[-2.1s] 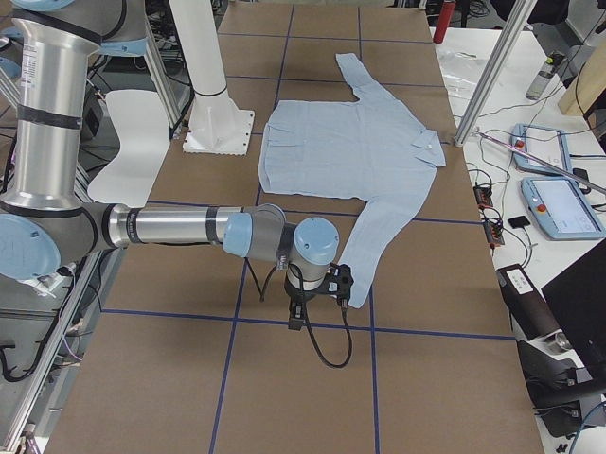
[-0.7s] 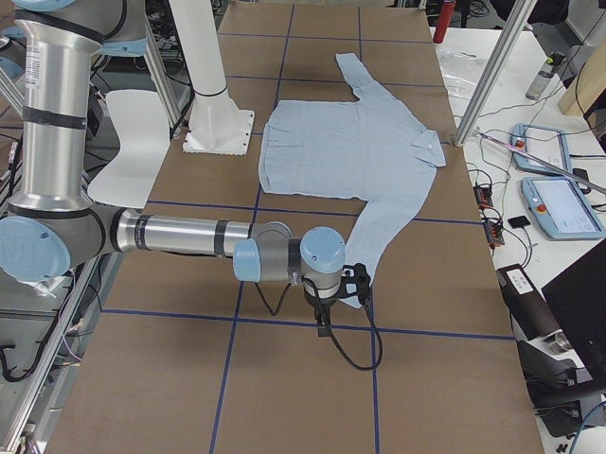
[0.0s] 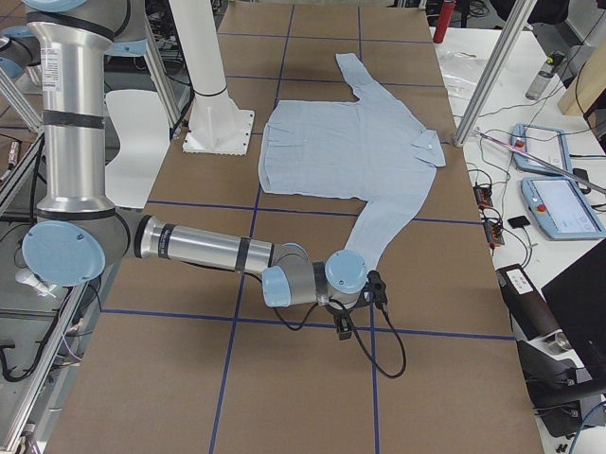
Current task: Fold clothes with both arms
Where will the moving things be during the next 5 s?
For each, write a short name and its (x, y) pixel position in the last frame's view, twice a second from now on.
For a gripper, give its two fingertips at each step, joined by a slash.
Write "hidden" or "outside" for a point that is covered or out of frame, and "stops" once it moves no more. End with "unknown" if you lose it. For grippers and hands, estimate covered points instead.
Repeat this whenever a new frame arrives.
robot's right gripper: (333, 298)/(340, 330) (345, 282)/(350, 312) (342, 279)/(344, 307) (334, 286)/(335, 312) (332, 286)/(333, 309) (331, 283)/(333, 305) (333, 275)/(335, 295) (331, 277)/(333, 297) (332, 282)/(333, 300) (333, 288)/(334, 297) (335, 292)/(335, 292)

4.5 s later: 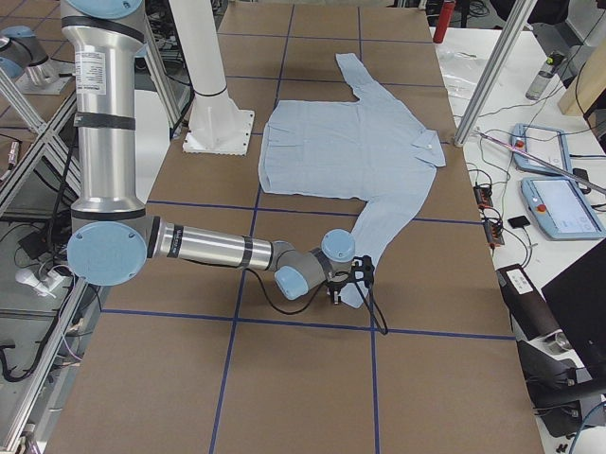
light blue long-sleeved shirt: (352, 161) (352, 160) (352, 159) (352, 153) (351, 149) (349, 146) stops
robot's right gripper: (333, 289)/(334, 297) (335, 292)/(335, 292) (348, 262)/(348, 262) (367, 187)/(367, 187) (377, 127)/(377, 127) (384, 101)/(384, 101) (376, 102)/(376, 102) (371, 110)/(371, 110) (363, 106)/(364, 107) (358, 101)/(367, 111) (356, 110)/(358, 126)

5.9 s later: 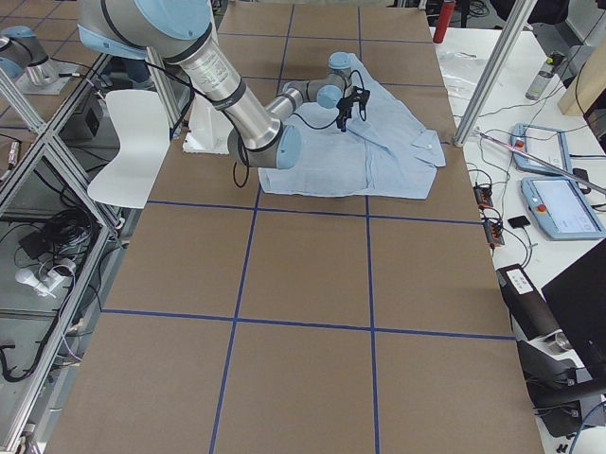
robot's left gripper: outside outside outside/(348, 1) outside/(349, 1) outside/(349, 1) outside/(349, 1) outside/(350, 1) outside/(350, 1) outside/(357, 2) (358, 11)/(359, 16) (354, 28)/(357, 33)
robot's right gripper: (349, 119)/(344, 131) (349, 121)/(345, 130) (350, 124)/(346, 132) (349, 126)/(347, 132) (352, 120)/(352, 120) (361, 110)/(361, 110) (374, 92)/(373, 102) (376, 81)/(374, 101) (383, 86)/(382, 105) (390, 104)/(393, 121) (393, 143)/(400, 161)

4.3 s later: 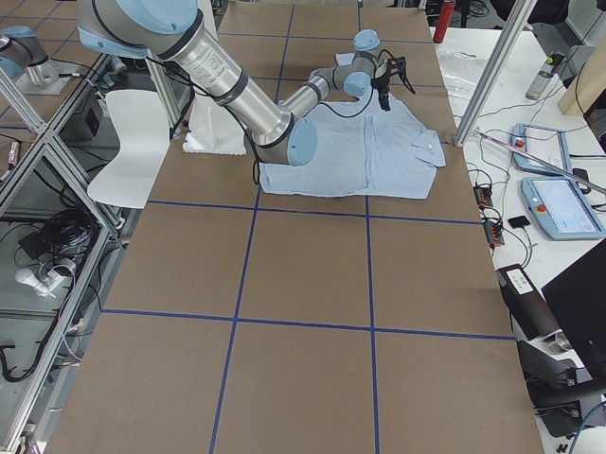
robot's left gripper: (359, 3)/(359, 8) (356, 18)/(359, 23) (348, 38)/(353, 44) (341, 47)/(344, 53) (337, 50)/(341, 56) (336, 50)/(339, 56) stops
robot's right gripper: (387, 92)/(388, 110) (392, 125)/(398, 143) (393, 151)/(401, 171) (392, 153)/(400, 173) stops

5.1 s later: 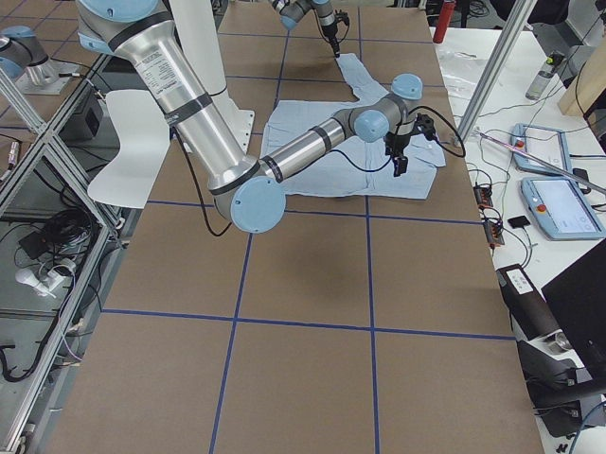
robot's left gripper: (335, 54)/(337, 58) (336, 56)/(337, 57) (337, 55)/(337, 55) (341, 49)/(341, 49) (357, 46)/(357, 46) (368, 45)/(368, 45) (377, 51)/(377, 51) (375, 54)/(376, 54) (370, 79)/(370, 79) (354, 120)/(354, 120) (339, 147)/(344, 149)
robot's right gripper: (388, 156)/(396, 176) (387, 158)/(395, 178) (387, 158)/(395, 178) (383, 163)/(391, 183) (378, 169)/(386, 190) (375, 187)/(384, 208) stops

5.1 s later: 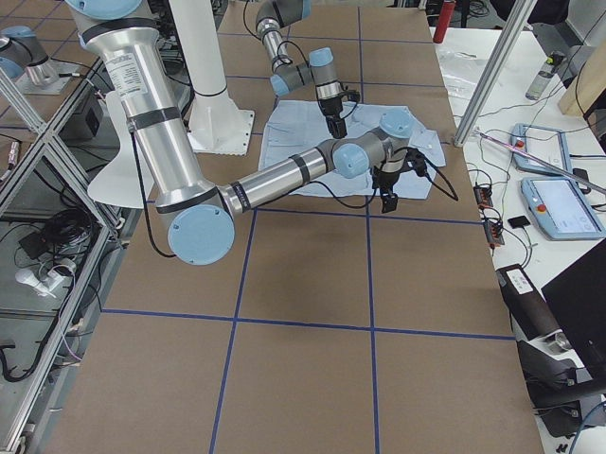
robot's left gripper: (338, 146)/(343, 148) (337, 130)/(343, 133) (328, 94)/(331, 100) (321, 70)/(321, 77) (315, 63)/(314, 70) stops
robot's right gripper: (375, 189)/(385, 211) (371, 182)/(379, 205) (352, 174)/(356, 196) (334, 165)/(337, 186) (313, 170)/(315, 190) (289, 173)/(289, 192) (273, 179)/(274, 197) (270, 182)/(270, 194) (269, 185)/(269, 194) (269, 188)/(269, 197) (268, 191)/(268, 192)

